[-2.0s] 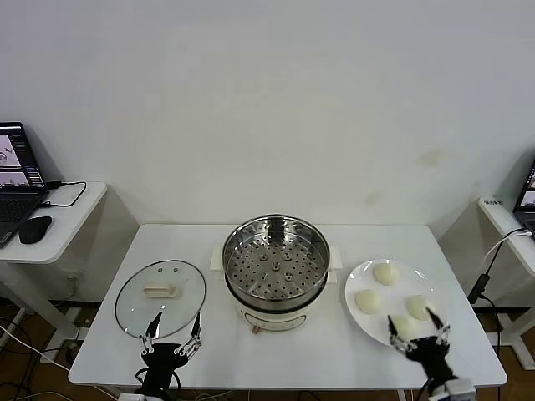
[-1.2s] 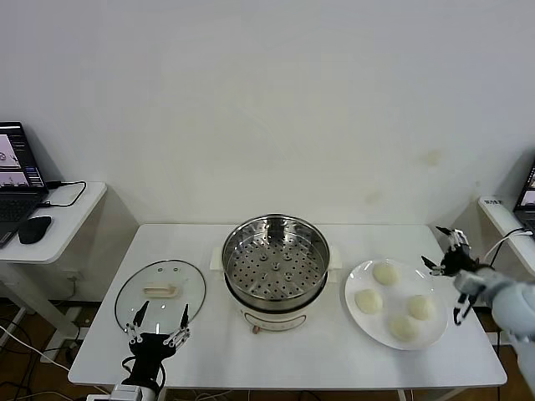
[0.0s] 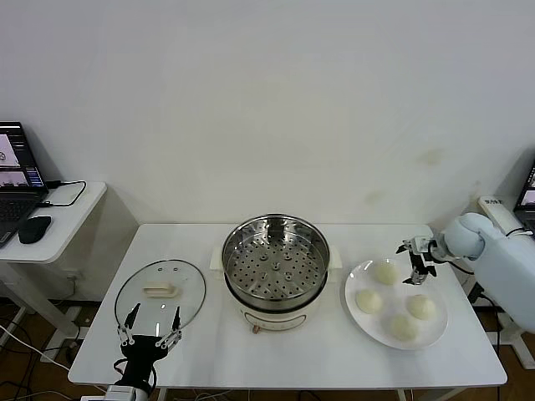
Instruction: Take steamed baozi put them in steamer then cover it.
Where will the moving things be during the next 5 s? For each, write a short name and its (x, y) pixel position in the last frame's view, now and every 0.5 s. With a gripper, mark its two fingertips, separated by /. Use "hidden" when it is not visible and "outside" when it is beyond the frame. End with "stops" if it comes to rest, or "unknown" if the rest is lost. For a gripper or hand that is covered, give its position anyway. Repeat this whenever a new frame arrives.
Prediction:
white baozi: (385, 273) (385, 273) (385, 273) (387, 269) (386, 236) (335, 208) (283, 225) (277, 236) stops
robot's left gripper: (138, 304)/(178, 308) (137, 303)/(177, 306) (137, 302)/(176, 306) (137, 302)/(177, 305) (140, 298)/(179, 302) (136, 293)/(176, 297) (131, 292)/(172, 295) (128, 292)/(169, 294) (128, 291)/(169, 294) (130, 287)/(171, 291) (134, 283)/(174, 287)
robot's right gripper: (398, 257)/(402, 284) (390, 261)/(394, 286) (387, 264)/(391, 284) (391, 262)/(393, 277) (387, 218)/(390, 235) (320, 195)/(327, 212) (278, 221)/(291, 234) (272, 231)/(288, 240) (267, 226)/(292, 239) (303, 201)/(325, 227) (383, 234)/(396, 267)

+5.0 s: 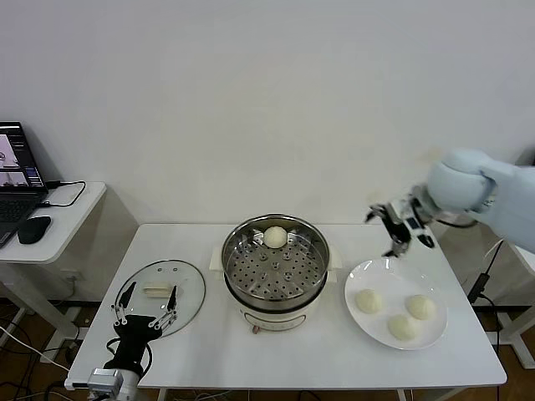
white baozi: (369, 301) (369, 301) (369, 301) (369, 301) (373, 289) (378, 274) (362, 236) (299, 225) (264, 247) (256, 254) (251, 259)
robot's right gripper: (383, 234)/(396, 267) (396, 275)/(407, 308) (383, 282)/(392, 313) (368, 286)/(376, 315) (367, 292)/(373, 313) (378, 274)/(383, 293) (357, 212)/(360, 233) (292, 220)/(293, 242) (262, 242)/(262, 263) (257, 242)/(257, 270) (307, 217)/(312, 248)

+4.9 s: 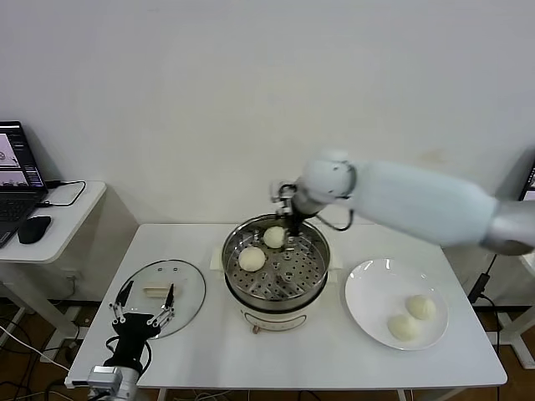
white baozi: (404, 327) (404, 327) (404, 327) (404, 327) (404, 327) (404, 325) (405, 306) (388, 260) (325, 242) (286, 257) (277, 278)
robot's left gripper: (131, 281)/(172, 285) (137, 283)/(176, 287) (139, 286)/(178, 290) (135, 288)/(175, 292) (134, 289)/(174, 293) (134, 289)/(174, 293) (133, 286)/(174, 289) (134, 283)/(174, 287) (126, 283)/(167, 286) (121, 284)/(163, 286) (121, 286)/(163, 287)
robot's right gripper: (291, 218)/(294, 249) (374, 242)/(384, 275) (417, 294)/(429, 328) (410, 307)/(422, 340) (404, 313)/(415, 343) (404, 317)/(411, 338) (406, 297)/(412, 317) (391, 232)/(395, 253) (316, 214)/(324, 235) (277, 254)/(292, 270) (270, 274)/(290, 287)

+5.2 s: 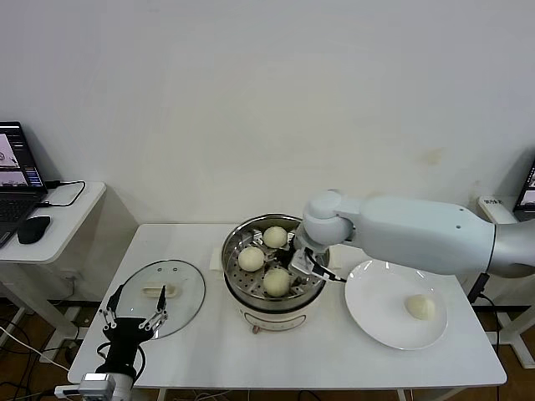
white baozi: (420, 307) (420, 307) (420, 307) (420, 307) (420, 307) (420, 306) (418, 304) (395, 286) (357, 257) (319, 228) (303, 244)
robot's left gripper: (121, 285)/(163, 287) (125, 283)/(167, 285) (134, 281)/(174, 285) (137, 282)/(177, 287) (131, 285)/(171, 289) (128, 284)/(169, 288) (128, 285)/(168, 288) (130, 283)/(171, 286) (135, 279)/(175, 283) (132, 281)/(172, 284) (129, 281)/(170, 284)
robot's right gripper: (267, 272)/(293, 288) (286, 235)/(312, 259) (373, 231)/(386, 264) (428, 270)/(437, 303) (429, 283)/(437, 314) (422, 290)/(428, 320) (420, 297)/(424, 318) (421, 277)/(424, 297) (387, 215)/(388, 237) (323, 209)/(323, 231) (310, 236)/(309, 257)

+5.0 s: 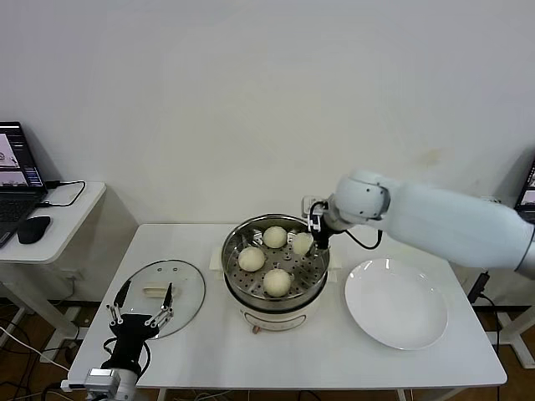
white baozi: (303, 244) (303, 258) stops
robot's left gripper: (129, 281)/(170, 284) (132, 282)/(172, 285) (133, 281)/(173, 284) (135, 281)/(174, 284) (133, 280)/(173, 284) (132, 279)/(162, 294) (150, 297)/(159, 316) (153, 278)/(157, 297) (155, 268)/(158, 288) (157, 259)/(160, 279) (157, 265)/(159, 274)
robot's right gripper: (310, 236)/(309, 257) (309, 247)/(308, 270) (307, 226)/(305, 256) (323, 197)/(312, 230) (346, 173)/(316, 198) (459, 244)/(420, 245) (519, 291)/(473, 283) outside/(490, 304) outside/(495, 311) outside/(489, 314) (533, 324)/(485, 314)

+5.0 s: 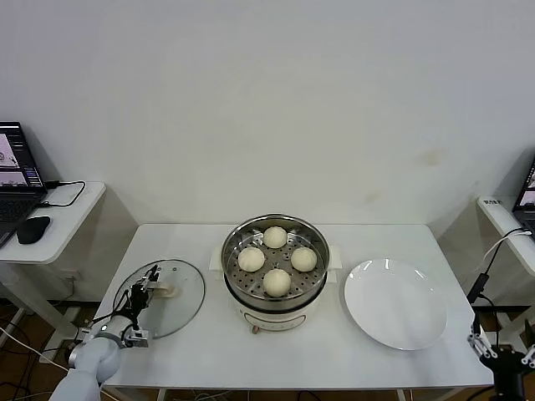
glass lid with cream handle: (160, 299) (144, 289) (132, 255) (193, 251) (245, 249) (269, 252) (273, 256) (276, 258) stops
robot's left gripper: (157, 265)/(159, 274) (143, 260)/(144, 262) (123, 223)/(125, 225) (182, 212)/(184, 215) (239, 209)/(240, 212) (265, 211)/(265, 214) (272, 214)/(272, 216) (275, 218)/(275, 220) (275, 220)/(275, 222) (275, 216)/(275, 224) (269, 212)/(273, 235)
robot's right gripper: (533, 324)/(485, 314) (523, 319)/(475, 310) (504, 313)/(458, 308) (481, 311)/(438, 307) (466, 308)/(424, 306) (454, 306)/(413, 304) (445, 306)/(405, 305) (442, 307)/(403, 306) (440, 307)/(401, 307) (436, 307)/(398, 307) (434, 307)/(396, 308)

